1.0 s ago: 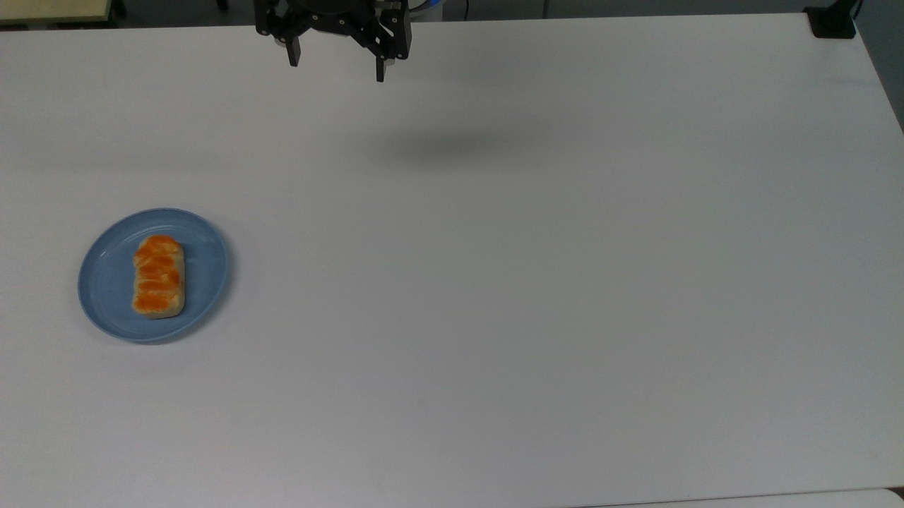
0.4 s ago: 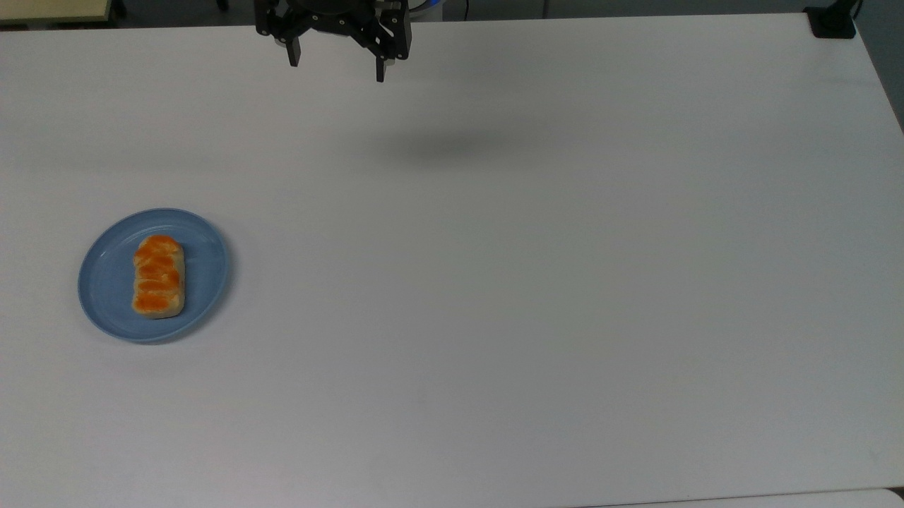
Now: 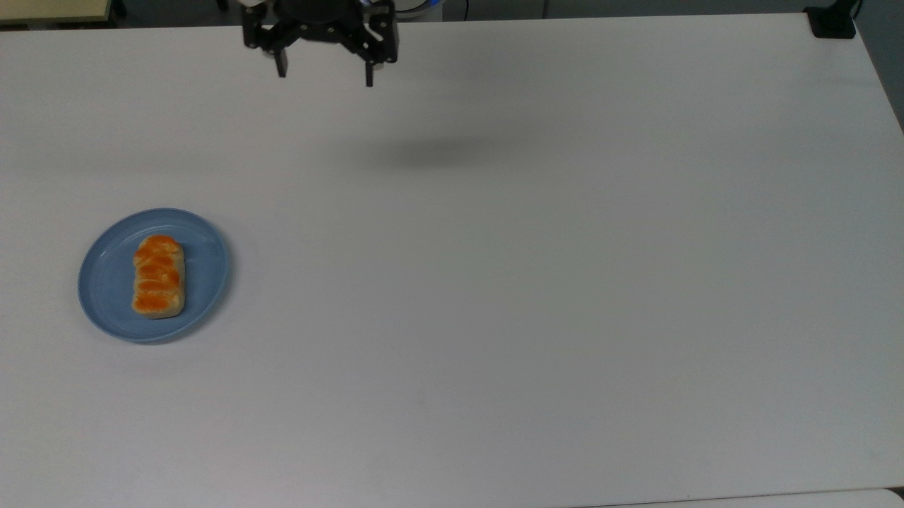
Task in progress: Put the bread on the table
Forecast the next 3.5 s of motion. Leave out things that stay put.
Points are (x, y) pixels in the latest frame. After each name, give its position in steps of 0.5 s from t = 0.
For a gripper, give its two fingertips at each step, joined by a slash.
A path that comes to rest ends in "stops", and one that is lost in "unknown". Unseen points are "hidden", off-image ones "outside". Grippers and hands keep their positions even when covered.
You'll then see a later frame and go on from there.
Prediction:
golden bread roll: (158, 277) (158, 277) (158, 277) (158, 277) (150, 281) (207, 280) (343, 285) (348, 283)
gripper: (286, 72)/(364, 81) (170, 166)/(244, 172) (130, 239)/(199, 246) (120, 266)/(183, 274) (143, 284)/(169, 287) (193, 285)/(220, 287) (324, 290)/(356, 293) (326, 253)/(392, 258)

